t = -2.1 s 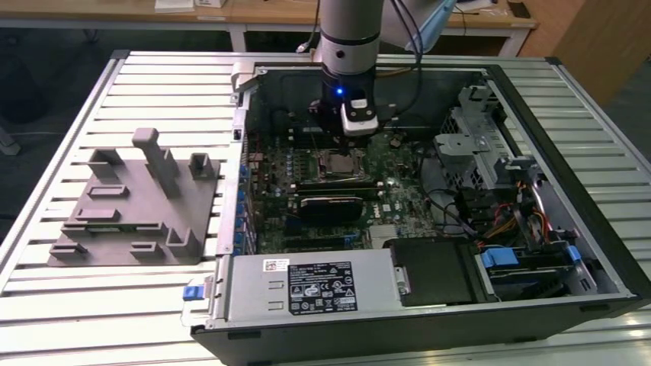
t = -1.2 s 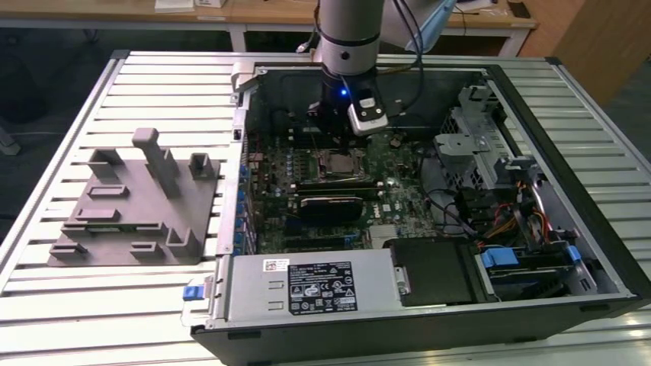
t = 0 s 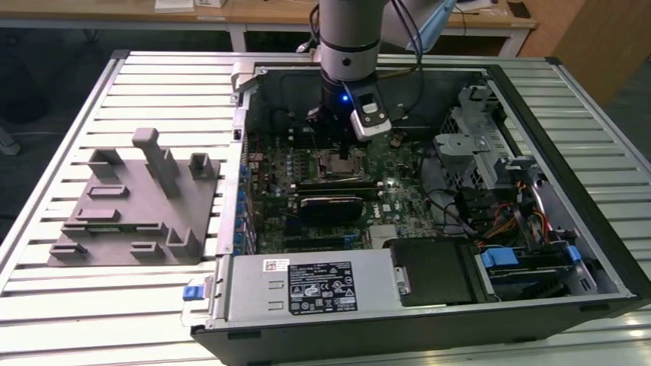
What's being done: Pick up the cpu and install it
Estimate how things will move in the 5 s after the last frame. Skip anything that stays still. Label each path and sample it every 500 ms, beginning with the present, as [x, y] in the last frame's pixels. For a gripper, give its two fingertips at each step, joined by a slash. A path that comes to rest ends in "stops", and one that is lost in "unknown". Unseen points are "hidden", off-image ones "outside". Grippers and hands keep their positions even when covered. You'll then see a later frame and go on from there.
gripper: [344, 159]/[344, 159] [340, 161]/[340, 161] [335, 162]/[335, 162] [330, 163]/[329, 163] [325, 165]/[325, 165] stops

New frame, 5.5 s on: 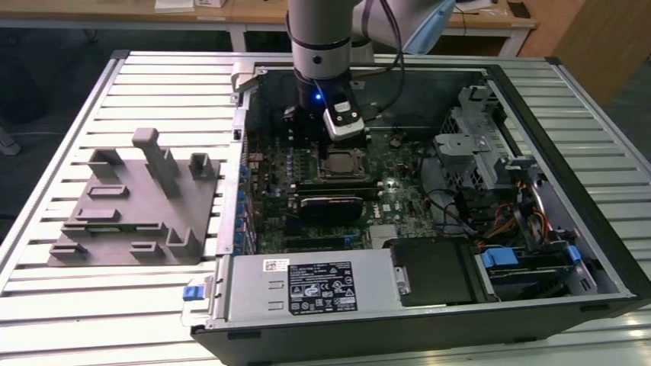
gripper: [324, 160]/[324, 160] [324, 159]/[324, 159] [328, 159]/[328, 159] [337, 159]/[337, 159] [344, 159]/[344, 159] [344, 157]/[344, 157] stops

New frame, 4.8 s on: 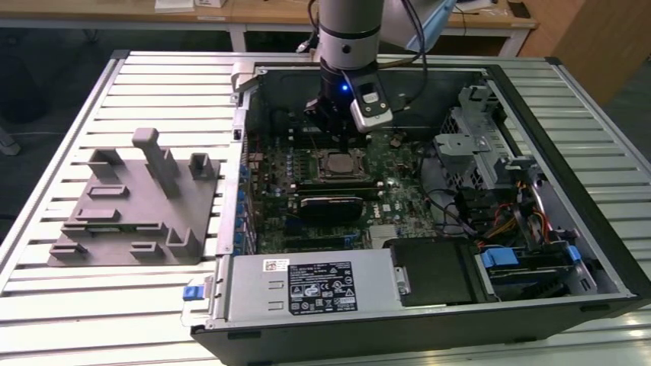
gripper: [344, 154]/[344, 154] [338, 154]/[338, 154] [332, 154]/[332, 154] [324, 154]/[324, 154] [318, 154]/[317, 154] [312, 154]/[311, 154] [307, 154]/[307, 154] [303, 154]/[302, 154] [302, 152]/[302, 152] stops

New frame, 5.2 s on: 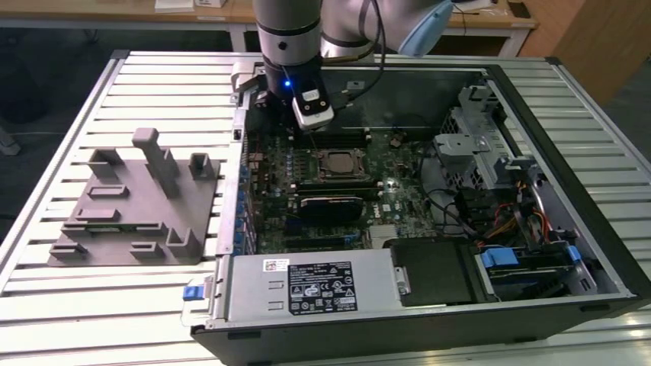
metal CPU socket lever: [312, 138] [312, 138] [312, 138] [312, 138] [312, 138] [313, 138] [319, 137] [325, 138] [332, 142] stops
gripper: [302, 145]/[301, 145] [302, 145]/[301, 145] [302, 143]/[301, 143] [301, 139]/[301, 139] [301, 135]/[301, 135] [302, 135]/[302, 135] [311, 135]/[310, 135] [322, 135]/[322, 135] [334, 135]/[334, 135] [341, 136]/[340, 136] [341, 136]/[341, 136]

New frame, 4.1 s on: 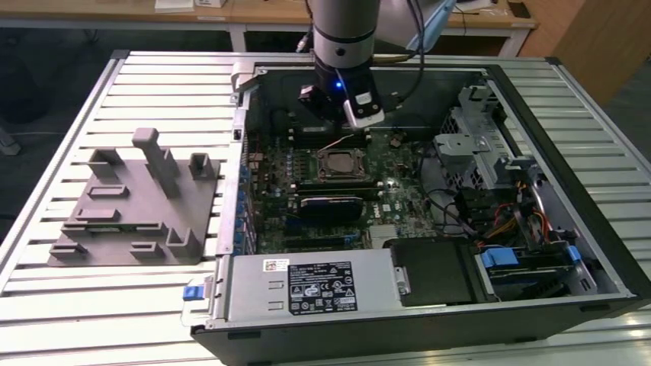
gripper: [336, 135]/[336, 135] [341, 136]/[340, 136] [341, 137]/[341, 137] [343, 140]/[343, 140] stops

